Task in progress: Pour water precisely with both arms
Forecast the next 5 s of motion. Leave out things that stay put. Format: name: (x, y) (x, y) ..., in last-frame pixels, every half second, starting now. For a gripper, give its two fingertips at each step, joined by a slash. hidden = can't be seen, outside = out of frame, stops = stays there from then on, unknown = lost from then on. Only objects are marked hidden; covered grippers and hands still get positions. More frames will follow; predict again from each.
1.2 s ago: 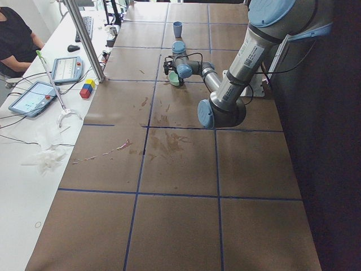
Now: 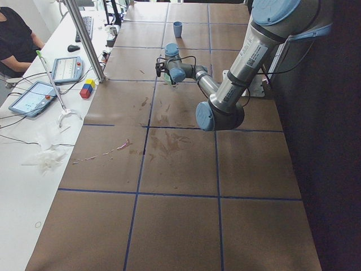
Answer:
light green bowl: (171, 78) (170, 88) (169, 97) hidden hidden hidden hidden hidden hidden hidden (170, 153)
robot's left gripper: (174, 84)/(174, 84) (173, 91)/(173, 91) (172, 105)/(172, 104) (170, 124)/(170, 124) (166, 145)/(166, 145) (167, 154)/(167, 154) (168, 158)/(169, 158) (169, 162)/(169, 161) (168, 166)/(170, 158) (155, 163)/(157, 152) (146, 171)/(150, 153)

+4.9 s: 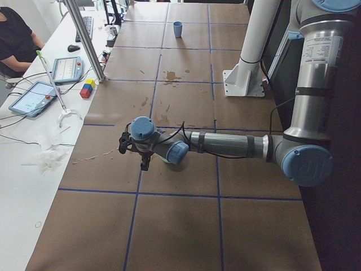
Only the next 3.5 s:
robot's left gripper: (147, 167)/(151, 149) (144, 180)/(150, 161) (157, 185)/(162, 165) (166, 192)/(170, 171) (166, 191)/(170, 171) (171, 195)/(174, 174) (170, 191)/(173, 170) (172, 192)/(175, 171)

